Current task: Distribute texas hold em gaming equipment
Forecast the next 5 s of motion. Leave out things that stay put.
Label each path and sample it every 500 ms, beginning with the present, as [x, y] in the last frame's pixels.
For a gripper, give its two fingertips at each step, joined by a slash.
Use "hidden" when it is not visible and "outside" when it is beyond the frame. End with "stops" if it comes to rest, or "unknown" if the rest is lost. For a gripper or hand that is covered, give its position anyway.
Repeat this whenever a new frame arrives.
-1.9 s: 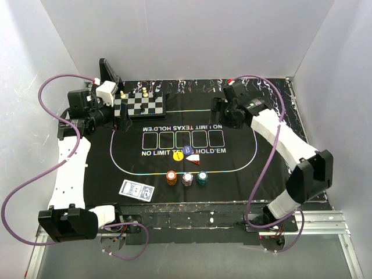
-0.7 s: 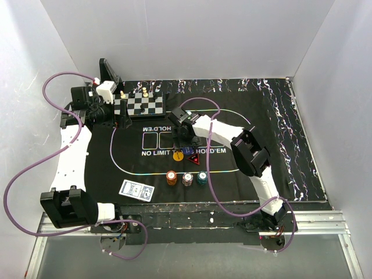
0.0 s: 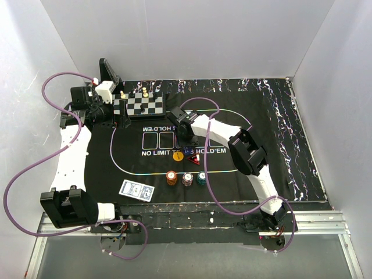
blue round blind button: [188, 150] [169, 146] [144, 149] stops
yellow round blind button: [178, 156] [178, 156] [178, 156] [178, 156] hidden hidden hidden [180, 131] [181, 131] [184, 131] [186, 130]
robot's left gripper: [111, 120]/[130, 121] [108, 120]/[128, 122] [100, 121]/[120, 121] [97, 121]/[117, 120] stops
robot's right gripper: [183, 150]/[190, 149] [170, 145]/[173, 145] [146, 152]/[149, 153] [154, 145]/[168, 143] [169, 155]/[184, 151] [174, 160]/[185, 156] [180, 154]/[186, 153] [188, 129]/[193, 128] [180, 131]/[192, 129] [173, 132]/[187, 129] [181, 129]/[192, 127]

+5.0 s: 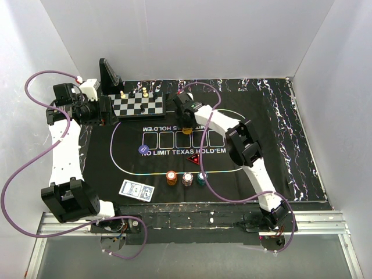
red and black triangular marker: [194, 159] [194, 159] [194, 159] [195, 160] [200, 163] [210, 168] [212, 169] [213, 170] [225, 168] [230, 165] [231, 164]
robot's left gripper: [98, 119]/[118, 119] [98, 120]/[118, 120] [98, 120]/[117, 120] [97, 120]/[117, 120] [97, 121]/[116, 120] [96, 120]/[116, 119] [95, 118]/[115, 117] [94, 116]/[114, 116] [94, 114]/[114, 114] [94, 115]/[114, 114] [105, 132]/[121, 130]
robot's right gripper: [183, 128]/[193, 126] [196, 122]/[208, 121] [188, 141]/[203, 138] [182, 153]/[196, 149] [197, 160]/[210, 158] [207, 164]/[221, 162] [198, 164]/[210, 161] [194, 169]/[203, 168] [212, 171]/[221, 171] [218, 164]/[230, 165] [173, 153]/[189, 146]

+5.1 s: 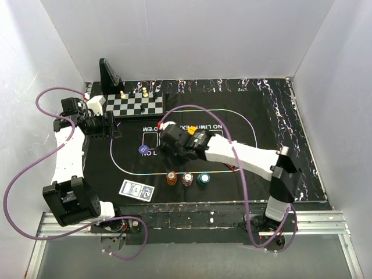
small orange poker chip stack: [171, 176] [171, 176] [171, 176] [171, 176] hidden hidden [151, 155] stops
robot's left gripper: [108, 135]/[120, 134] [105, 135]/[123, 135] [104, 135]/[122, 135] [103, 134]/[121, 135] [103, 134]/[121, 134] [103, 133]/[121, 132] [103, 132]/[121, 131] [102, 131]/[120, 130] stops
robot's right gripper: [167, 168]/[183, 159] [166, 181]/[180, 170] [168, 181]/[178, 174] [168, 180]/[175, 175] [164, 170]/[171, 166] [147, 150]/[154, 146] [149, 158]/[155, 154] [144, 160]/[155, 154] [148, 152]/[162, 144] [165, 178]/[178, 167] [165, 179]/[175, 171]

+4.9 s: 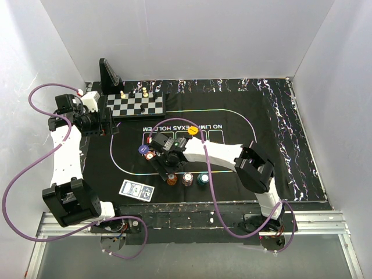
small orange poker chip stack: [171, 177] [171, 177] [171, 177] [171, 177] [172, 157] [180, 128] [180, 128] [180, 129] hidden [180, 129] [180, 129]
robot's right gripper: [164, 179]/[176, 170] [165, 179]/[174, 171] [167, 181]/[176, 174] [169, 179]/[175, 174] [169, 156]/[175, 152] [176, 130]/[183, 128] [177, 130]/[183, 128] [174, 130]/[187, 126] [160, 154]/[174, 145] [164, 180]/[178, 169] [164, 183]/[176, 173]

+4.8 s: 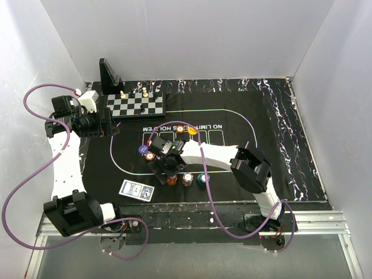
red and black triangular marker: hidden hidden hidden [231, 164] [231, 164] [231, 164] [235, 168] [238, 172] stops
small orange poker chip stack: [172, 178] [172, 178] [172, 178] [175, 165] [205, 159] [219, 157] [225, 162] [229, 167] stops
robot's right gripper: [164, 183]/[177, 172] [165, 183]/[175, 175] [168, 180]/[174, 176] [170, 166]/[177, 162] [213, 155]/[220, 154] [215, 154]/[223, 154] [222, 161]/[229, 161] [226, 166]/[233, 166] [220, 160]/[233, 161] [192, 153]/[207, 148] [180, 175]/[195, 166]

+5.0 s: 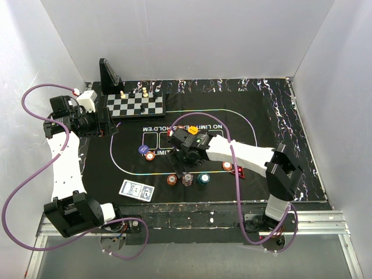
small white and dark poker chip stack: [188, 177] [188, 177] [188, 177] [188, 177] [185, 169] [170, 156] [164, 149] [162, 146] [157, 146] stops
robot's right gripper: [180, 175]/[194, 167] [179, 181]/[193, 172] [180, 180]/[191, 174] [183, 179]/[190, 175] [180, 172]/[187, 168] [161, 153]/[168, 149] [162, 149]/[168, 147] [156, 146]/[163, 145] [153, 146]/[159, 144] [149, 147]/[159, 145] [159, 138]/[172, 134]

